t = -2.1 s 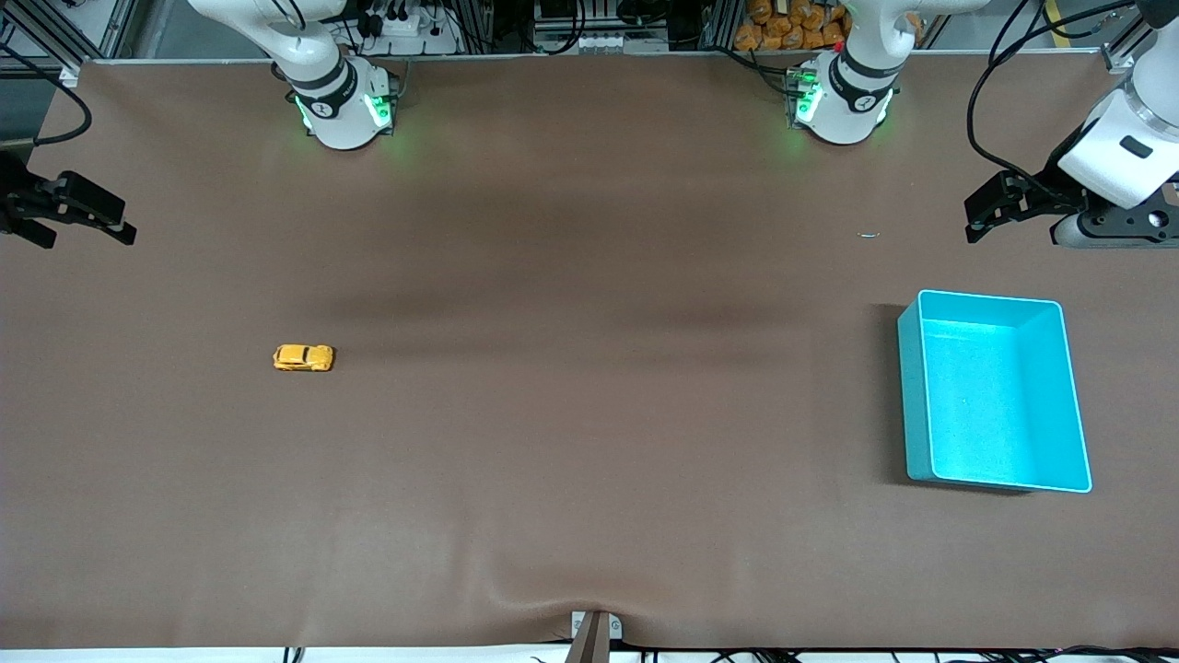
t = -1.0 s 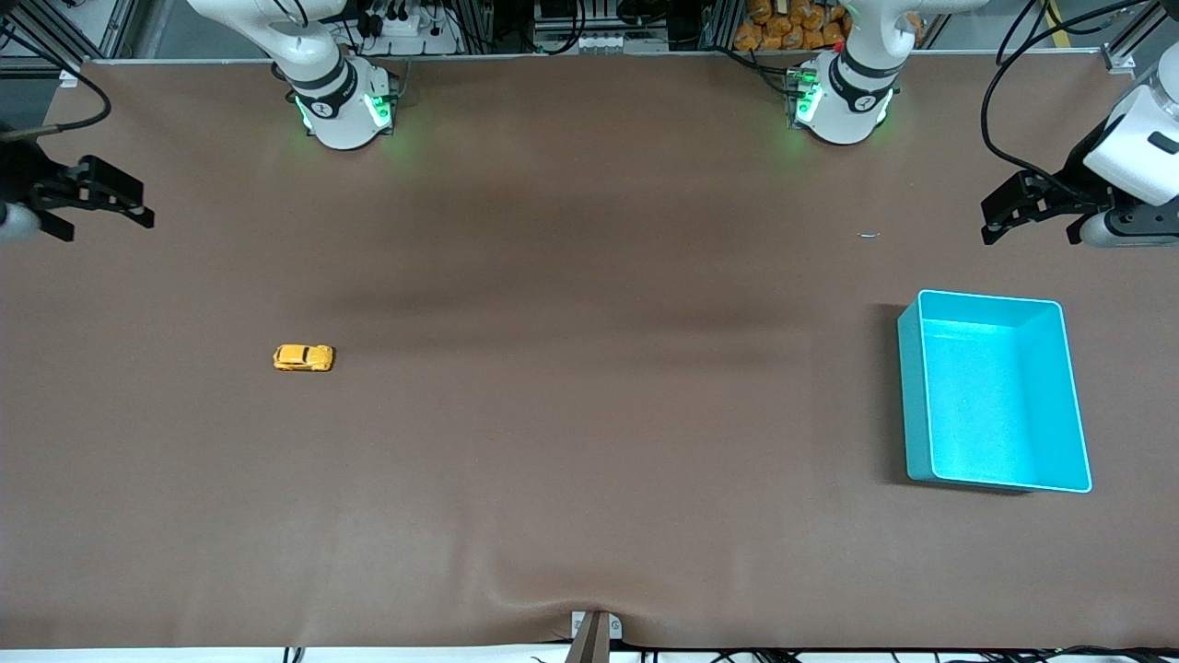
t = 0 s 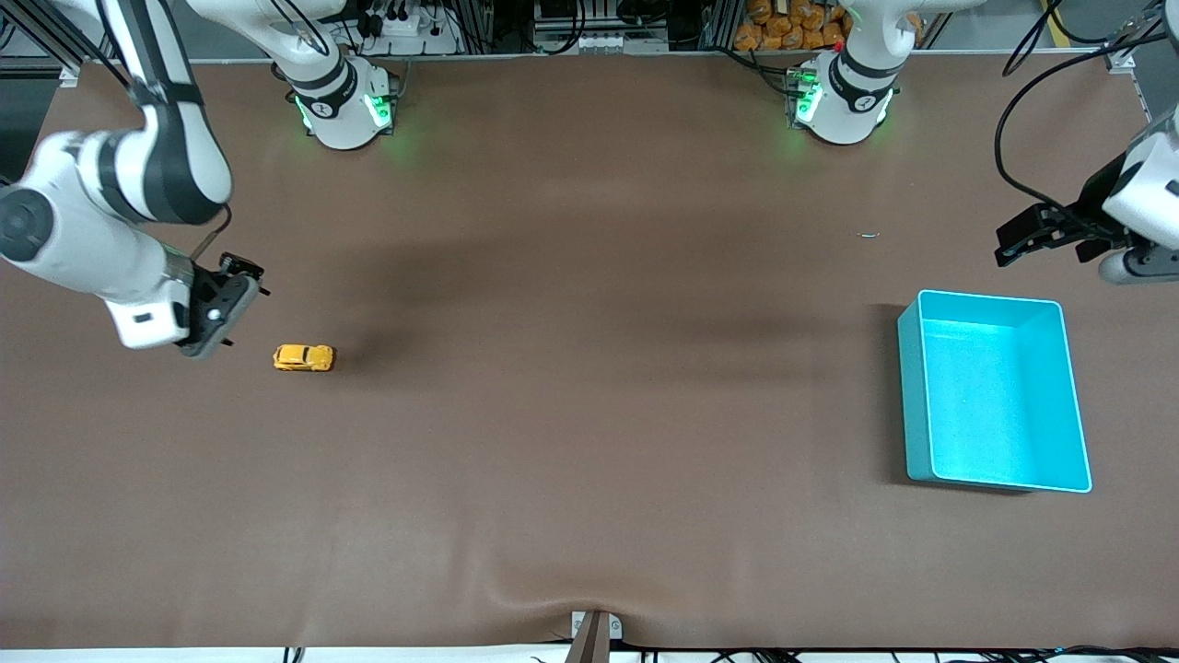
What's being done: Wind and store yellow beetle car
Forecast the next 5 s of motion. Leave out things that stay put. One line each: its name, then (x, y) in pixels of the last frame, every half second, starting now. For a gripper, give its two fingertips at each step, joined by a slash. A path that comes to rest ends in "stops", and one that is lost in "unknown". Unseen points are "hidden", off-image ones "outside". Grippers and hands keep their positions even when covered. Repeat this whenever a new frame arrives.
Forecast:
yellow beetle toy car: (304, 357) (304, 357) (304, 357) (304, 357) (304, 357) (304, 357) (301, 357) (290, 355) (274, 355) (257, 354) (244, 353)
robot's left gripper: (1001, 259)/(1075, 255) (1010, 245)/(1088, 242) (1068, 253)/(1133, 244) (1007, 257)/(1074, 254) (951, 250)/(1027, 254) stops
robot's right gripper: (228, 339)/(262, 293) (264, 372)/(277, 324) (286, 381)/(298, 335) (291, 380)/(301, 335) (294, 375)/(303, 338) (300, 367)/(305, 343) (299, 366)/(304, 344) (285, 365)/(290, 344) (271, 365)/(276, 344) (250, 364)/(255, 343) (234, 363)/(240, 342)

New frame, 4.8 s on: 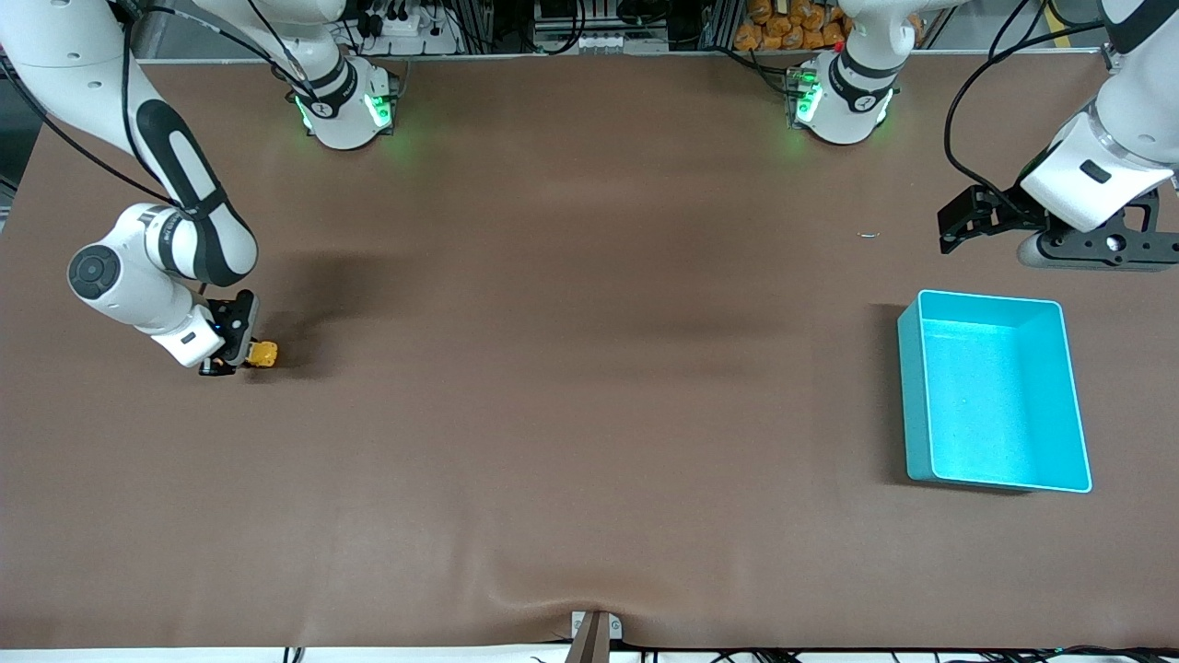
yellow beetle toy car: (249, 354) (239, 353) (244, 352) (353, 356) (562, 354) (740, 342) (789, 336) (838, 331) (868, 328) stops
robot's left gripper: (947, 246)/(1023, 250) (947, 246)/(1023, 250) (948, 247)/(1024, 250) (948, 247)/(1024, 250) (948, 247)/(1024, 250) (948, 247)/(1024, 250) (948, 247)/(1024, 250) (949, 247)/(1025, 250) (980, 266)/(1053, 263) (978, 285)/(1043, 273) (950, 286)/(1010, 268)
robot's right gripper: (243, 364)/(248, 343) (226, 363)/(232, 341) (223, 369)/(231, 337) (178, 373)/(190, 329) (173, 369)/(187, 327) (163, 369)/(186, 324) (120, 369)/(155, 326) (77, 361)/(128, 321) (47, 341)/(113, 315) (35, 286)/(111, 272) (50, 279)/(126, 270)

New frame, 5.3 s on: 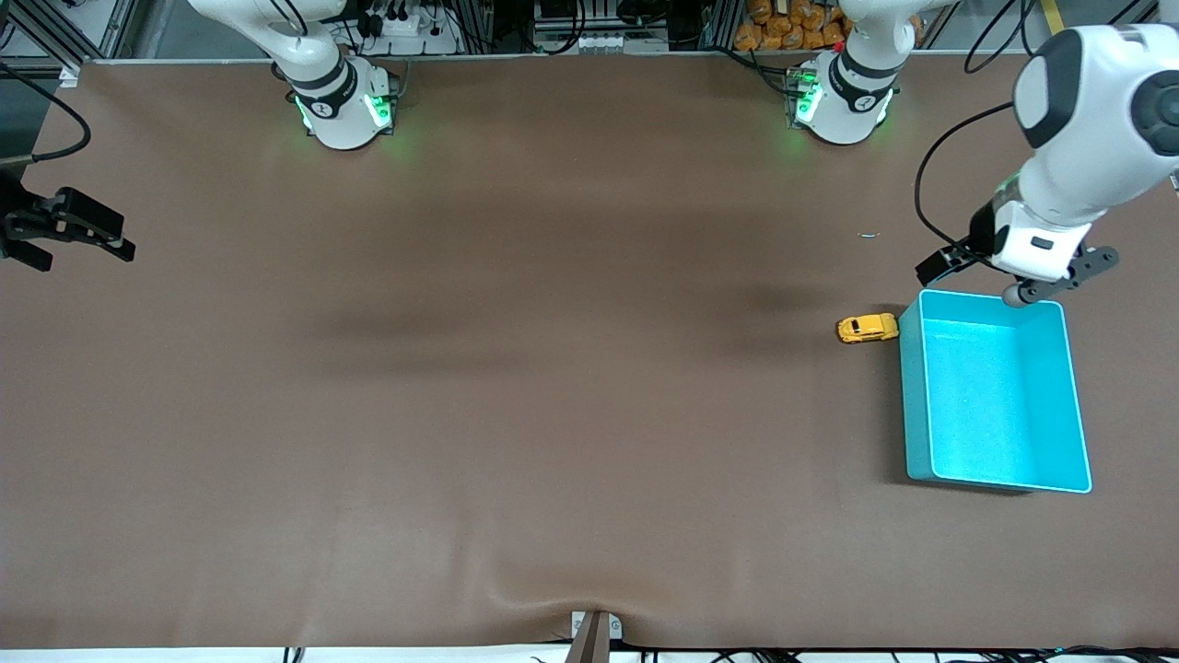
yellow beetle toy car: (868, 328) (868, 328) (868, 328) (868, 328) (868, 328) (868, 328) (868, 328) (864, 331) (858, 344) (883, 363) (947, 376)
robot's left gripper: (925, 280)/(977, 257) (909, 291)/(944, 255) (893, 321)/(909, 277) (883, 341)/(885, 295) (872, 341)/(870, 296) (862, 346)/(860, 303) (864, 350)/(861, 308) (863, 344)/(861, 323) (837, 359)/(836, 337) (878, 377)/(879, 352) (937, 389)/(942, 364)
robot's right gripper: (53, 264)/(129, 254) (49, 256)/(125, 250) (41, 254)/(119, 249) (38, 253)/(116, 248) (38, 250)/(116, 245) (32, 248)/(110, 244) stops

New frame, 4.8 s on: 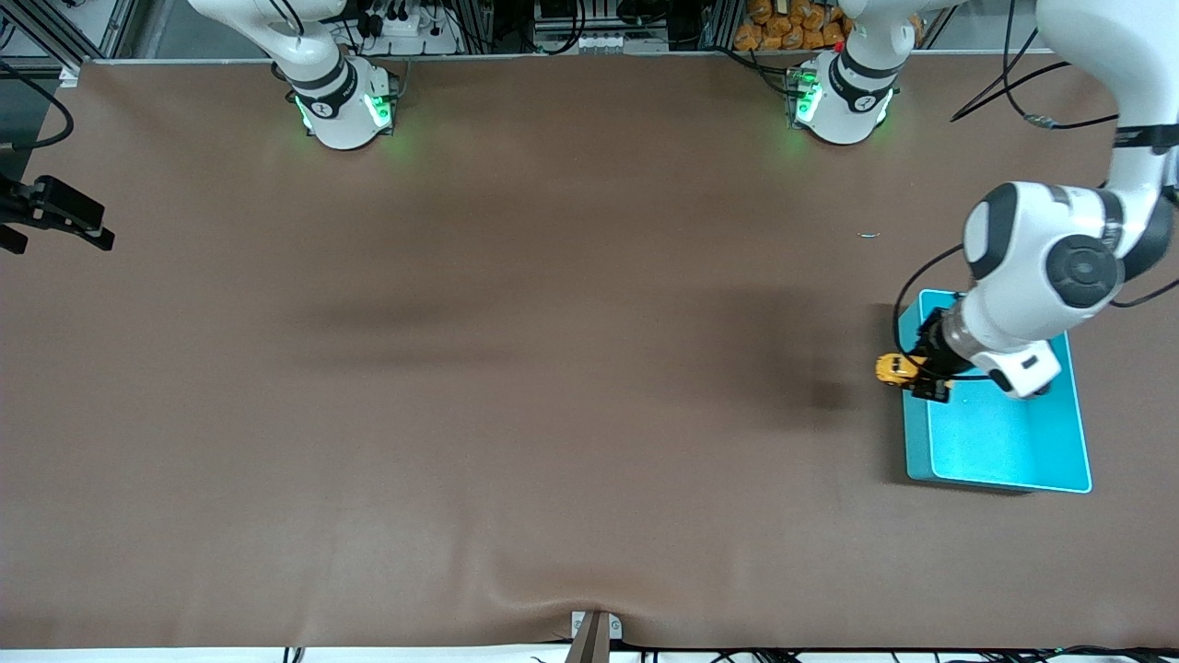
yellow beetle toy car: (910, 374) (984, 377) (1017, 379) (1012, 371) (1000, 379) (989, 390) (978, 398) (976, 400) stops
robot's left gripper: (907, 385)/(909, 359) (974, 387)/(984, 364) (1002, 384)/(1022, 369) (992, 369)/(1018, 364) (983, 375)/(1009, 374) (972, 389)/(998, 388) (963, 393)/(988, 393) (962, 394)/(986, 395) (955, 395)/(999, 396) (985, 394)/(1041, 394) (1023, 371)/(1086, 369)

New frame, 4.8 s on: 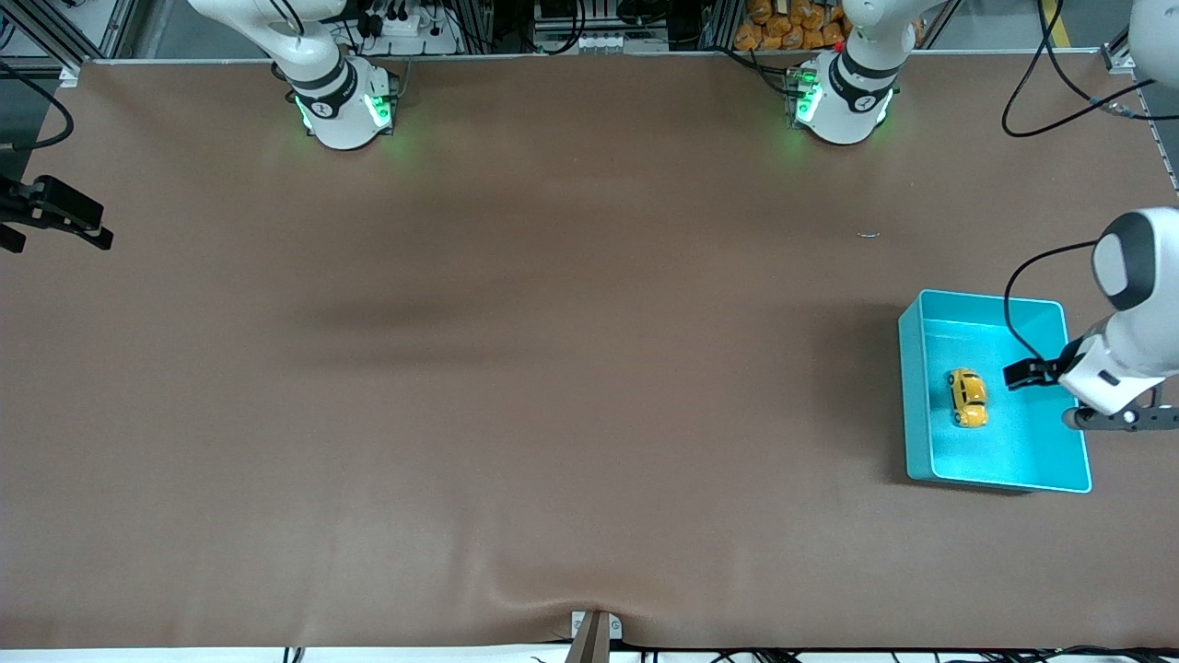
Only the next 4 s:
robot's left gripper: (1012, 386)/(1073, 385) (1033, 356)/(1100, 353) (1030, 309)/(1103, 305) (996, 248)/(1073, 245) (983, 219)/(1058, 217) (987, 213)/(1063, 211) stops

